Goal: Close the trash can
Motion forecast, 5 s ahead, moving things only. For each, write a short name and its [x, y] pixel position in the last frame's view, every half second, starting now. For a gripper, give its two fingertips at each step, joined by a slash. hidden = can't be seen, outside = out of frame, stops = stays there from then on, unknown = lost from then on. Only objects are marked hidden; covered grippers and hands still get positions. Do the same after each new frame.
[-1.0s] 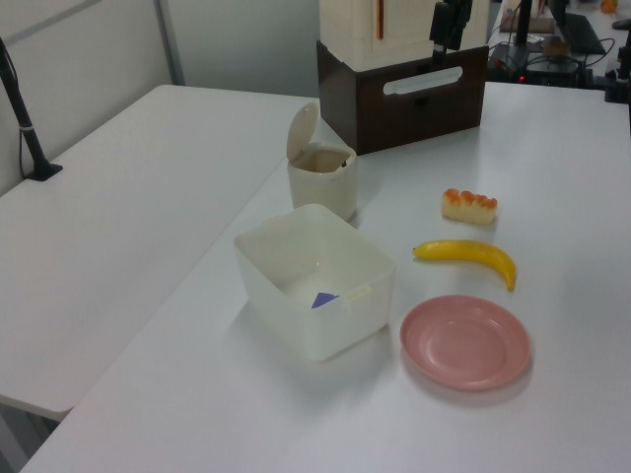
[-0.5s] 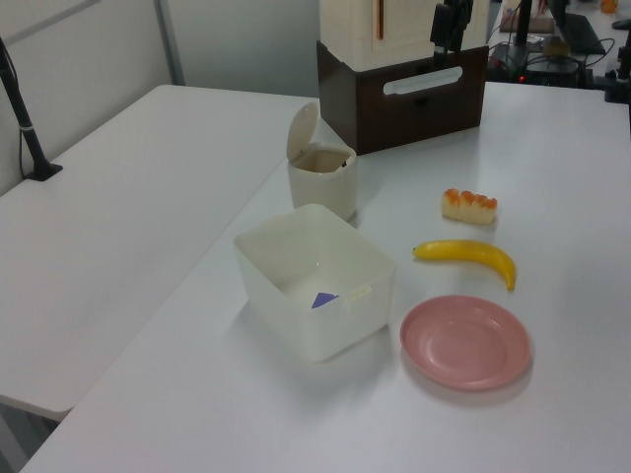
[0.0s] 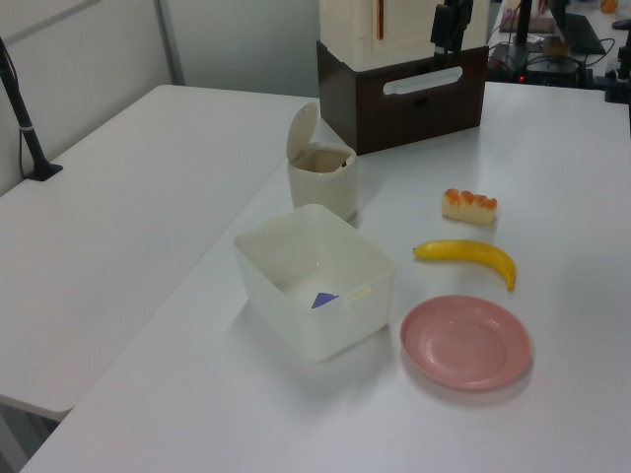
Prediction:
gripper: [453, 52]/[438, 66] [453, 53]/[438, 66] [453, 53]/[438, 66] [453, 53]/[438, 66] [453, 67]/[439, 80] [435, 97]/[433, 101] [394, 107]/[394, 107] [349, 94]/[349, 94] [324, 83]/[324, 83] [307, 95]/[307, 95] [303, 100]/[303, 100]

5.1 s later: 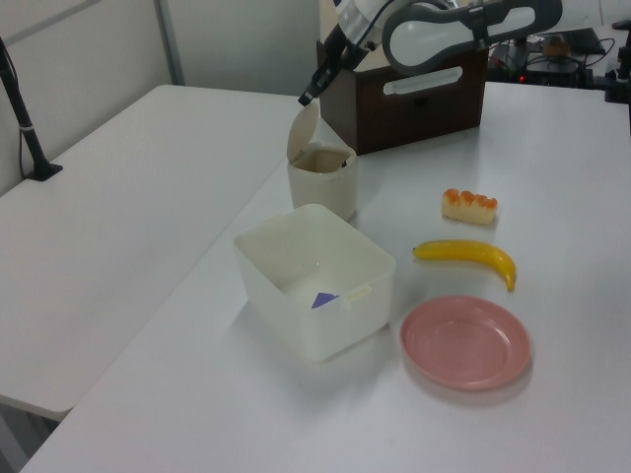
cream trash can lid: [303, 131] [311, 136] [317, 146] [320, 157] stops
gripper: [303, 102]/[303, 103] [305, 121]/[305, 121] [327, 132]/[327, 132] [341, 154]/[341, 154] [342, 156]/[342, 156] [342, 139]/[342, 139] [365, 119]/[360, 129] [405, 99]/[396, 116] [430, 75]/[418, 91] [452, 55]/[437, 70] [459, 58]/[443, 73]

